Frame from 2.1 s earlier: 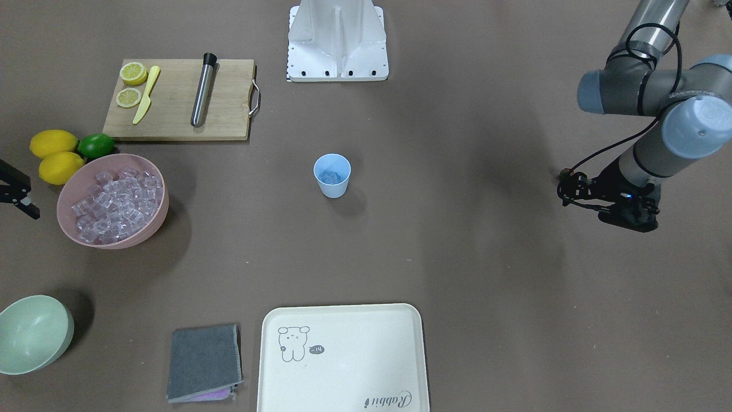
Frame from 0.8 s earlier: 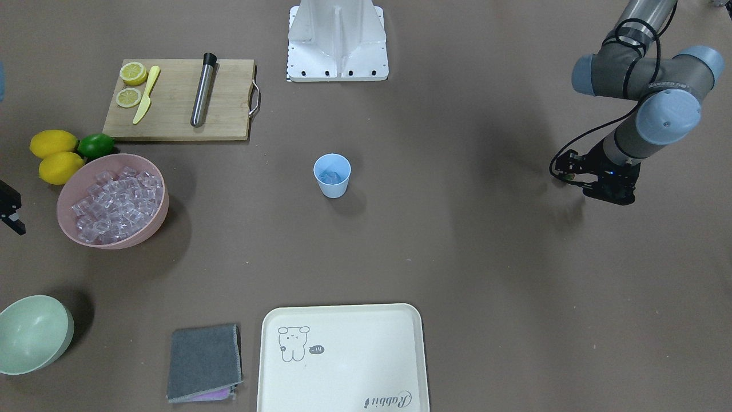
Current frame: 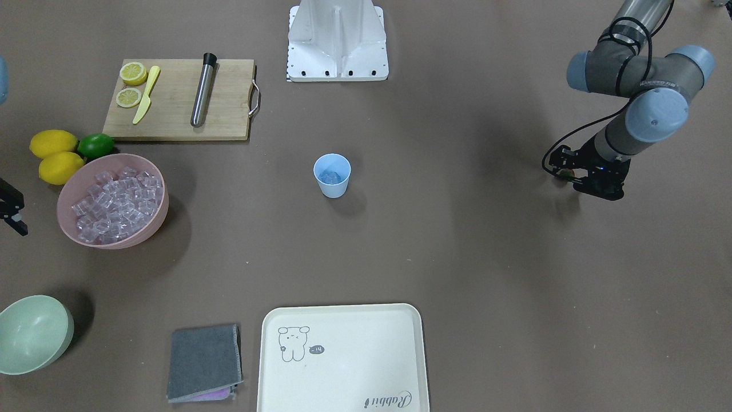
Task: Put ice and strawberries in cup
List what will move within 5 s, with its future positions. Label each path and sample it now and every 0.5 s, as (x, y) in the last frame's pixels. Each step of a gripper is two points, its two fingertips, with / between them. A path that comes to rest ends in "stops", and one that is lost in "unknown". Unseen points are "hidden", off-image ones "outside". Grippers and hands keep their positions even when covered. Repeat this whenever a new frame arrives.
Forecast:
red strawberry: (568, 176) (568, 176) hidden hidden hidden hidden hidden (458, 201) (406, 185) (368, 174) (354, 171)
robot's left gripper: (590, 180)/(556, 171) (580, 179)/(557, 172) (573, 182)/(554, 176) (574, 180)/(561, 177) (583, 188)/(571, 185) (568, 206)/(554, 202) (527, 218)/(513, 212) (461, 209)/(448, 201) (410, 195)/(399, 185) (360, 179)/(349, 169) (336, 168)/(325, 158)

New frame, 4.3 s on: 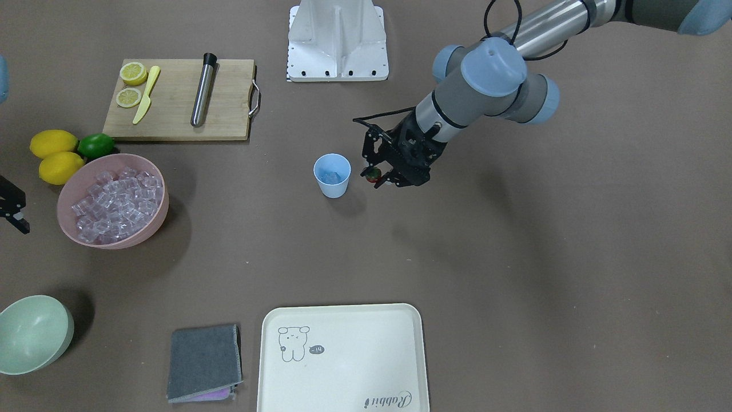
red strawberry: (373, 175) (359, 172) (345, 169) (335, 168) (338, 174) stops
robot's left gripper: (375, 185)/(364, 175) (340, 169)/(330, 159) (334, 169)/(323, 159) (338, 174)/(320, 156) (348, 180)/(318, 150) (388, 202)/(354, 171) (492, 227)/(454, 196) (605, 243)/(561, 216) (699, 246)/(650, 226) outside/(695, 229) outside
robot's right gripper: (23, 231)/outside (23, 233)/outside (21, 235)/outside (20, 233)/outside (16, 232)/outside outside outside outside outside outside outside

